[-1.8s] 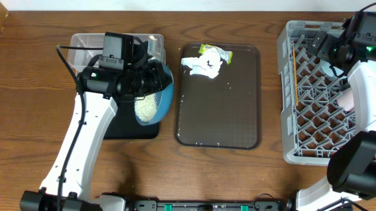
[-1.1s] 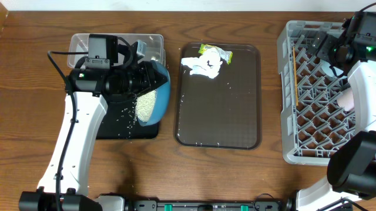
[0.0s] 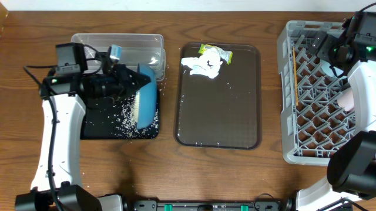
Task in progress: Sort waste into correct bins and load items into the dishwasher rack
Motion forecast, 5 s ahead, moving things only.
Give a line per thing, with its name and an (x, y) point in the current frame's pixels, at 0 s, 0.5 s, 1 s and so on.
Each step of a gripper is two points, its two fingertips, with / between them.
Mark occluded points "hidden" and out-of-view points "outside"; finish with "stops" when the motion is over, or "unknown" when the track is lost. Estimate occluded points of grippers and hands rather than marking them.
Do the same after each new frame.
blue plate: (146, 97) (139, 99) (130, 102) (122, 104) (113, 105) (114, 107) (115, 108) (117, 110) (121, 112) (121, 109) (119, 117)
white rice: (136, 110) (132, 117) stops
left gripper: (147, 83)/(151, 80) (139, 86)/(142, 82) (123, 89)/(126, 86) (113, 91)/(115, 88) (103, 92)/(105, 89) (104, 94)/(106, 90) (107, 97)/(109, 94) (110, 100)/(112, 97) (116, 104)/(118, 101) (119, 105)/(121, 102) (118, 108)/(121, 105)

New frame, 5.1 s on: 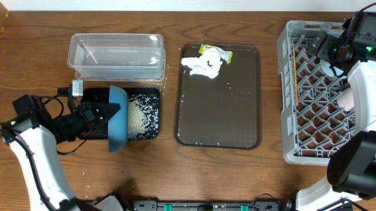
blue plate: (118, 118) (124, 108) (130, 109) (133, 107) (158, 102) (193, 99) (201, 100) (203, 104) (205, 105) (206, 105) (207, 111)
left gripper: (118, 109)/(121, 106) (121, 101)/(124, 98) (121, 96)/(124, 93) (127, 95)/(130, 92) (161, 99)/(165, 98) (205, 106)/(209, 108) (219, 114)/(222, 117) (222, 120)/(225, 123) (217, 120)/(220, 124) (214, 122)/(215, 126) (209, 130)/(210, 136)

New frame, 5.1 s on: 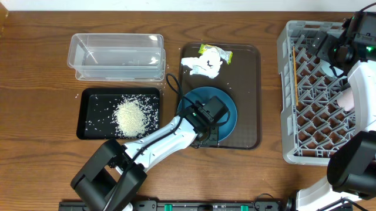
crumpled white napkin: (203, 64) (203, 64) (203, 64) (203, 64) (203, 64) (209, 66) (216, 58) hidden (130, 36) (133, 50) (133, 53)
left gripper: (207, 132)/(208, 140) (203, 122)/(207, 138) (175, 85)/(199, 93) (194, 55)/(219, 63) (195, 63)/(216, 72) (206, 66)/(211, 68) (203, 50)/(208, 53) (160, 28)/(165, 30) (128, 33)/(135, 34) (108, 38)/(135, 39) (128, 39)/(160, 42)

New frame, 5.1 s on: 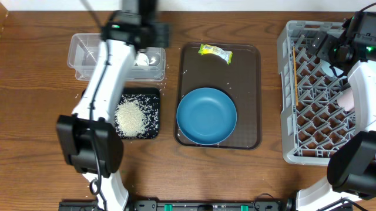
yellow-green snack wrapper: (216, 53) (216, 53) (216, 53) (216, 53) (216, 53) (216, 53) (216, 53) (217, 54) (199, 35) (143, 51) (120, 58)
left gripper: (134, 39)/(166, 42) (192, 42)/(217, 49) (205, 46)/(223, 59) (214, 46)/(214, 61) (215, 46)/(211, 61) (215, 48)/(212, 58) (215, 51)/(213, 55) (215, 51)/(213, 55) (194, 30)/(192, 35) (141, 36)/(132, 53) (102, 41)/(89, 68)

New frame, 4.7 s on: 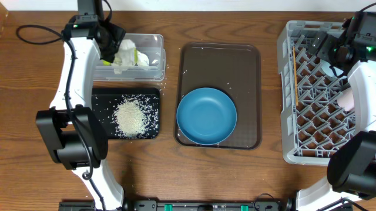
left gripper: (120, 38)/(107, 60) (90, 43)/(76, 74) (58, 71)/(49, 109) (69, 89)/(58, 129) (97, 103)/(71, 146) (113, 106)/(108, 137) (116, 108)/(146, 119) (111, 116)/(145, 120) (109, 117)/(142, 119) (107, 119)/(140, 120) (106, 120)/(138, 120)

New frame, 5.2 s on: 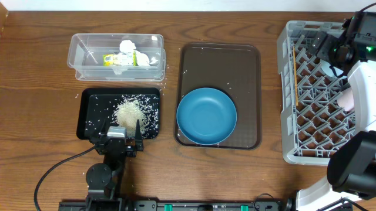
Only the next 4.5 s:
right gripper: (311, 49)/(337, 66) (311, 49)/(337, 66) (309, 54)/(335, 69) (305, 62)/(333, 74) (300, 72)/(329, 82) (289, 92)/(322, 97) (278, 113)/(314, 112) (281, 117)/(315, 117) stops

